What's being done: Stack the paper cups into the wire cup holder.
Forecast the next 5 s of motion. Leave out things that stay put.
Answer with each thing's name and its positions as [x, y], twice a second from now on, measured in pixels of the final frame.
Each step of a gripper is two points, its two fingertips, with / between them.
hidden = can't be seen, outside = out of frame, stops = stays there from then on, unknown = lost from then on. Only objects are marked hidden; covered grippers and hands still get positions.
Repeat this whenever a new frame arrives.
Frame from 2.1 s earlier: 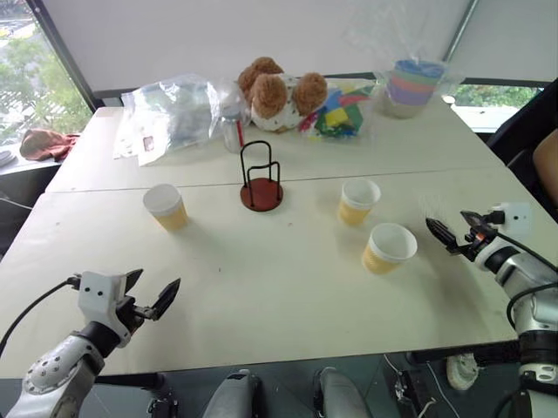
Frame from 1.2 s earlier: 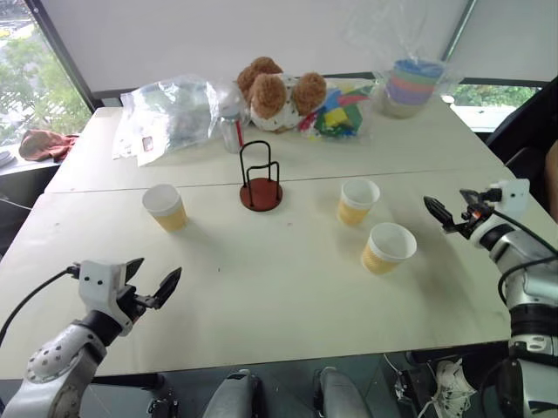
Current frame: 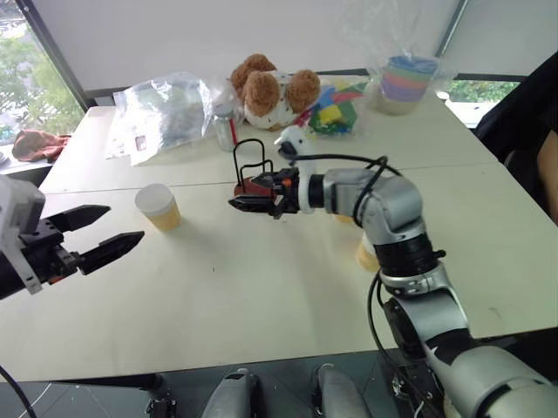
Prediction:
wire cup holder with wooden base: [255, 179] [255, 179] [245, 181] [238, 183] [241, 196] [248, 235] [253, 251] stops
yellow and white paper cup: [382, 246] [382, 246] [376, 243] [378, 244] hidden [378, 244] [379, 245] [384, 247] [385, 247] [386, 246] [373, 207]
left gripper: [111, 208]/[145, 233] [114, 200]/[150, 223] [116, 195]/[152, 219] [117, 199]/[153, 221] [139, 216]/[169, 241] [158, 226]/[183, 257] [170, 228]/[191, 260] [177, 223]/[197, 255] [201, 223]/[218, 262] [206, 223]/[223, 262] [192, 223]/[210, 260]
right gripper: [228, 201]/[250, 180] [221, 197]/[242, 182] [208, 184]/[232, 174] [210, 177]/[220, 171] [229, 203]/[229, 193] [251, 255]/[244, 237] [278, 270]/[262, 237] [309, 242]/[298, 204] [371, 218]/[377, 189] [393, 233]/[402, 216] [375, 189]/[383, 178]

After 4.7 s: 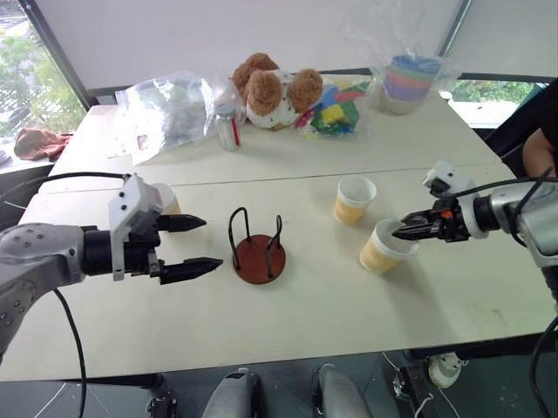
yellow and white paper cup: [388, 246] [363, 181] [304, 177] [265, 203] [259, 227] [257, 245] stops
left gripper: [207, 222]/[223, 261] [182, 224]/[201, 259] [174, 226]/[195, 260] [177, 226]/[199, 261] [180, 224]/[203, 258] [187, 215]/[209, 250] [194, 207]/[214, 243] [194, 210]/[212, 245] [192, 213]/[210, 248] stops
right gripper: [391, 234]/[400, 221] [364, 160]/[372, 148] [299, 152]/[304, 142] [254, 180]/[257, 169] [250, 198]/[248, 184] [294, 189]/[289, 169] [346, 188]/[345, 166] [355, 200]/[353, 168] [357, 203]/[354, 169] [355, 207]/[353, 186] [352, 212]/[352, 202]

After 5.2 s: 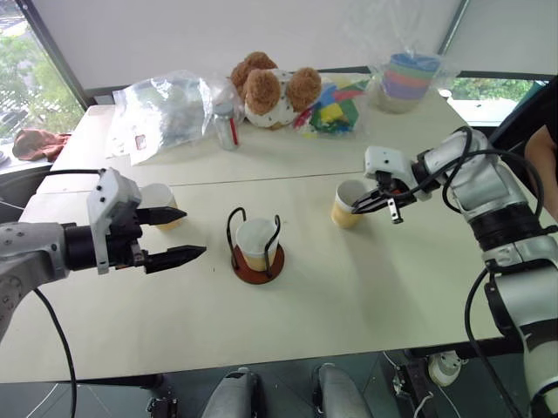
yellow and white paper cup: [351, 204] [346, 165] [288, 153] [255, 195] [258, 209] [257, 212] [255, 238] stops
yellow and white paper cup: [159, 206] [159, 206] [159, 206] [159, 206] [159, 206] [159, 206] [159, 206] [161, 206] [159, 206] [161, 201] [191, 193]
left gripper: [187, 214]/[207, 248] [185, 211]/[205, 246] [183, 216]/[201, 251] [183, 215]/[203, 249] [184, 214]/[205, 247] [186, 212]/[207, 246] [172, 203]/[192, 237] [137, 182]/[154, 219] [149, 190]/[158, 218] [163, 202]/[166, 214] [187, 193]/[191, 204]
right gripper: [351, 212]/[351, 206] [348, 173]/[349, 166] [299, 165]/[300, 156] [269, 205]/[268, 193] [274, 218]/[272, 208] [278, 218]/[275, 208] [292, 215]/[278, 200] [315, 190]/[313, 175] [328, 190]/[331, 176] [332, 197]/[337, 183] [346, 201]/[350, 187]

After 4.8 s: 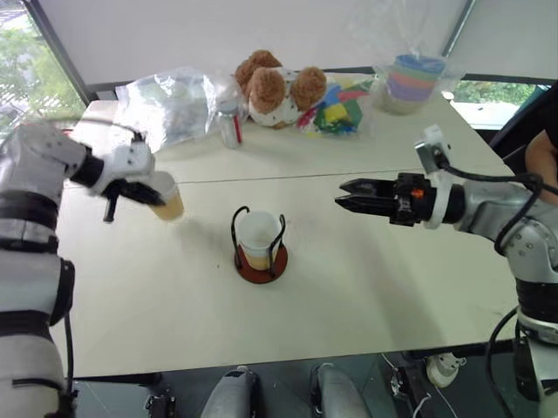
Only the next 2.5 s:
yellow and white paper cup: [162, 195] [235, 190] [252, 196] [253, 212] [254, 227] [264, 232]
left gripper: [162, 198]/[166, 205] [224, 185]/[228, 203] [243, 192]/[246, 207] [216, 190]/[226, 205] [189, 188]/[207, 204] [165, 190]/[190, 201]
right gripper: [335, 200]/[339, 186] [363, 203]/[367, 188] [351, 232]/[354, 213] [344, 211]/[351, 197] [337, 190]/[347, 180] [337, 176]/[350, 170]

